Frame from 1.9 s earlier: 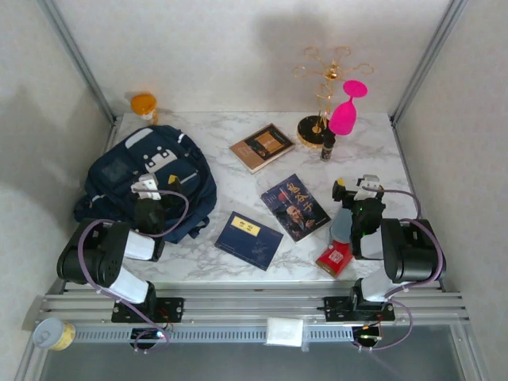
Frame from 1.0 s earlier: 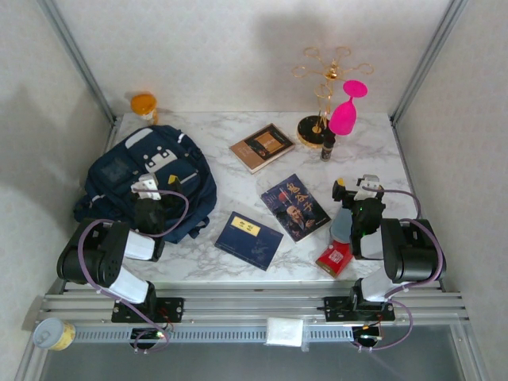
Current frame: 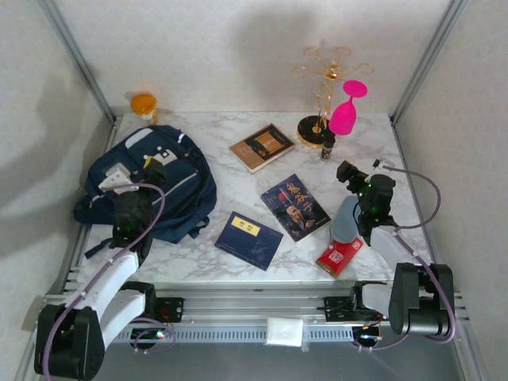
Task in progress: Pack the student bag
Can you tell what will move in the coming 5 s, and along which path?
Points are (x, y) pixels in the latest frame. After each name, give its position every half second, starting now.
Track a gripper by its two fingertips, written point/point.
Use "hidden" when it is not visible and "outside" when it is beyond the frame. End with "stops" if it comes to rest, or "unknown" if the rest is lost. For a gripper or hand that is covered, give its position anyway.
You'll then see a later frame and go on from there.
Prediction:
navy backpack: (149, 183) (149, 183) (149, 183) (149, 183) (151, 182) (166, 180) (196, 174) stops
robot's left gripper: (126, 173)/(149, 158) (149, 196)/(167, 176) (147, 228)/(166, 206) (147, 235)/(166, 213) (148, 242)/(167, 220) (155, 236)/(172, 214) (148, 210)/(166, 189) (136, 208)/(155, 187) (185, 224)/(207, 210) (195, 229)/(215, 216) (177, 214)/(195, 200)
robot's right gripper: (347, 163)/(369, 174) (310, 176)/(330, 186) (244, 188)/(265, 193) (203, 181)/(221, 183) (207, 181)/(208, 181) (216, 177)/(217, 177) (213, 200)/(215, 201) (214, 203)/(230, 204) (246, 191)/(263, 195) (241, 181)/(247, 183) (242, 180)/(242, 180)

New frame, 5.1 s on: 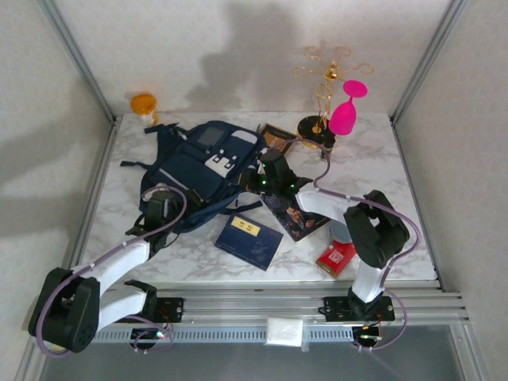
robot's left gripper: (175, 210)/(193, 196) (162, 195)/(181, 179) (196, 210)/(214, 204) (217, 215)/(233, 216) (227, 197)/(235, 197) (227, 194)/(228, 194) (219, 208)/(220, 208) (216, 213)/(217, 213) (220, 212)/(221, 212) (221, 210)/(222, 210) (213, 213)/(214, 213)
robot's right gripper: (241, 181)/(241, 181) (242, 182)/(242, 182) (237, 179)/(237, 179) (235, 178)/(236, 178) (235, 177)/(235, 177) (235, 176)/(235, 176) (239, 169)/(239, 170) (237, 155)/(244, 162) (242, 179)/(255, 194) (224, 193)/(230, 202) (216, 189)/(216, 189)

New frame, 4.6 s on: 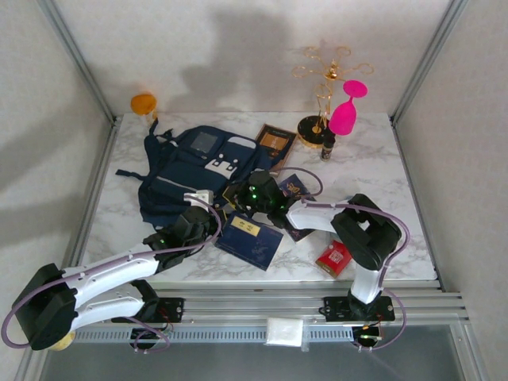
navy backpack: (200, 173) (201, 173) (202, 173) (205, 174) (202, 169) (191, 171) (200, 171) (199, 170) (194, 167) (183, 171) (191, 173)
robot's left gripper: (221, 211)/(222, 211) (212, 215)/(213, 214) (214, 221)/(215, 220) (222, 217)/(222, 217) (226, 212)/(227, 212) (215, 216)/(216, 215) (207, 216)/(208, 216) (212, 214)/(213, 214) (213, 215)/(214, 215) (208, 213)/(209, 213) (200, 217)/(201, 217)
robot's right gripper: (224, 195)/(227, 198) (219, 189)/(220, 189) (236, 169)/(240, 172) (240, 186)/(255, 197) (226, 195)/(232, 201) (229, 187)/(229, 187) (245, 173)/(253, 176) (232, 198)/(252, 208) (221, 194)/(236, 204) (225, 186)/(227, 187) (242, 174)/(255, 178)

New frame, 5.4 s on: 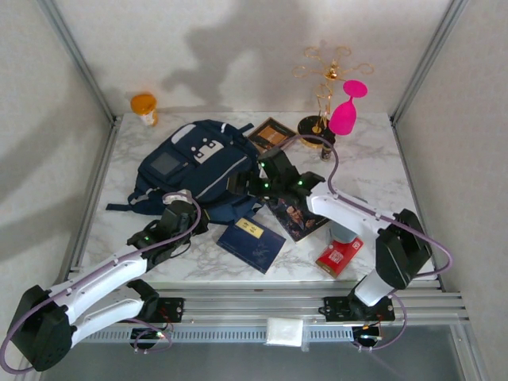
navy backpack: (198, 174) (198, 173) (197, 172) (197, 171) (187, 173) (179, 175) stops
robot's left gripper: (203, 214)/(204, 213) (206, 214)/(207, 214) (201, 214)/(202, 214) (182, 213)/(183, 213) (164, 207)/(164, 207) (145, 207)/(158, 196) (185, 209)/(198, 198) (256, 218)/(273, 211) (273, 215)/(290, 208) (273, 210)/(288, 202) (273, 194)/(286, 187)
robot's right gripper: (232, 187)/(255, 194) (220, 196)/(241, 211) (230, 195)/(233, 196) (250, 180)/(252, 181) (220, 201)/(228, 205) (208, 206)/(228, 212) (246, 198)/(271, 202) (299, 181)/(321, 192) (301, 194)/(323, 205) (298, 197)/(319, 207) (298, 200)/(319, 210)

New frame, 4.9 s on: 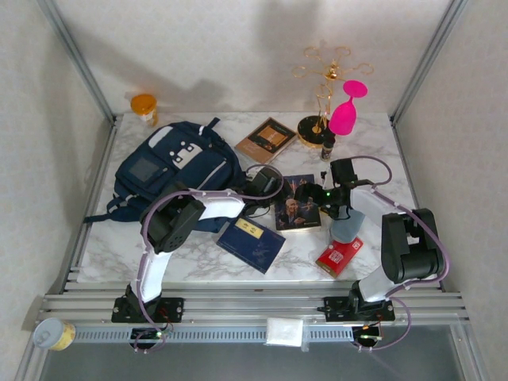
dark book with portrait cover: (295, 203) (296, 203) (295, 203) (294, 203) (293, 200) (287, 188) (276, 179) (264, 173) (270, 165) (273, 166) (286, 165)
robot's left gripper: (273, 194)/(286, 187) (273, 199)/(287, 193) (273, 201)/(286, 196) (273, 201)/(286, 196) (273, 201)/(286, 196) (256, 184)/(273, 174) (241, 193)/(254, 183) (256, 184)/(258, 183) (263, 175)/(263, 174) (265, 175)/(266, 174) (249, 176)/(258, 173)
robot's right gripper: (297, 199)/(318, 209) (297, 201)/(317, 210) (296, 198)/(315, 205) (302, 199)/(312, 203) (307, 197)/(308, 198) (302, 187)/(303, 188) (292, 170)/(292, 170) (283, 173)/(283, 174) (285, 175)/(293, 185) (284, 180)/(286, 183) (294, 176)/(295, 178)

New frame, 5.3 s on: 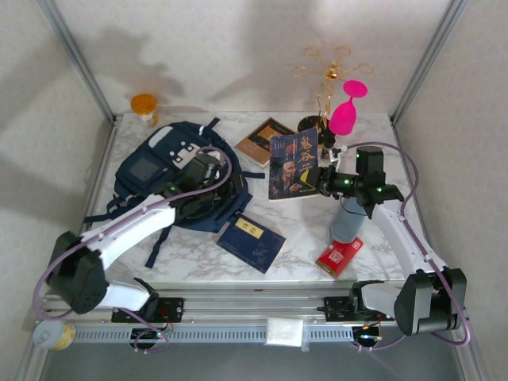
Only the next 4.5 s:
navy backpack: (179, 176) (179, 176) (179, 176) (179, 177) (181, 179) (182, 181) (183, 183) (185, 185) stops
dark book with portrait cover: (294, 164) (297, 165) (298, 167) (292, 172) (282, 177) (235, 195) (214, 196) (199, 194) (188, 187) (185, 182)
robot's left gripper: (224, 183)/(238, 181) (227, 184)/(237, 183) (223, 181)/(230, 180) (231, 189)/(232, 189) (222, 162)/(222, 162) (209, 149)/(210, 149) (207, 147)/(207, 147) stops
robot's right gripper: (302, 178)/(304, 180) (306, 179)/(307, 180) (306, 179)/(308, 181) (306, 181)/(307, 183) (292, 188)/(294, 190) (242, 205)/(244, 207) (202, 187)/(206, 188) (211, 202)/(223, 204) (214, 206)/(216, 206) (211, 189)/(217, 188)

